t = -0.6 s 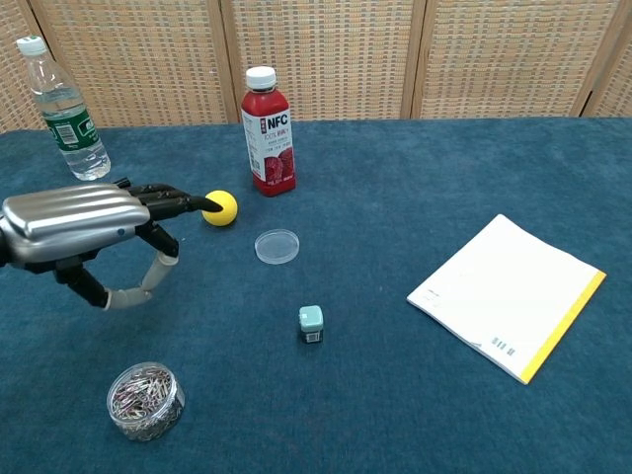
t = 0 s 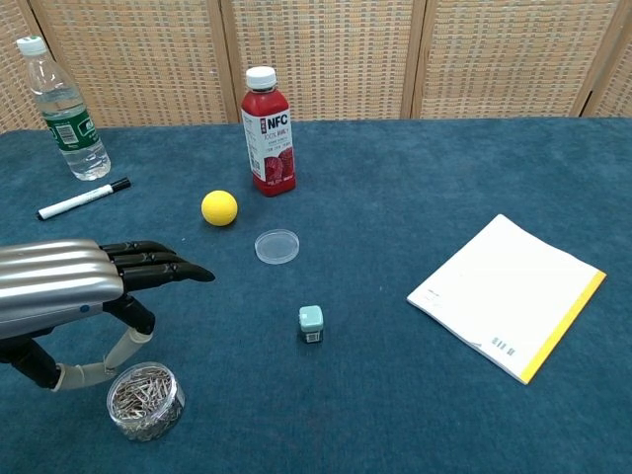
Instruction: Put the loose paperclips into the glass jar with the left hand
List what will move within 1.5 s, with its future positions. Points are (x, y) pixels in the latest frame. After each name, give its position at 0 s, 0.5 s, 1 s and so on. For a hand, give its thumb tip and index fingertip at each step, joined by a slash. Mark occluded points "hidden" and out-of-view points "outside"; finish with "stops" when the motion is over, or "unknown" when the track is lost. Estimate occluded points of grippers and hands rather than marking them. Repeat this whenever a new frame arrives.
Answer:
small metal paperclip: (112, 370) (132, 395) hidden hidden
silver and black robot hand: (112, 372)/(109, 365) (132, 398)/(128, 390) (117, 406)/(185, 364) (111, 355)/(192, 285)

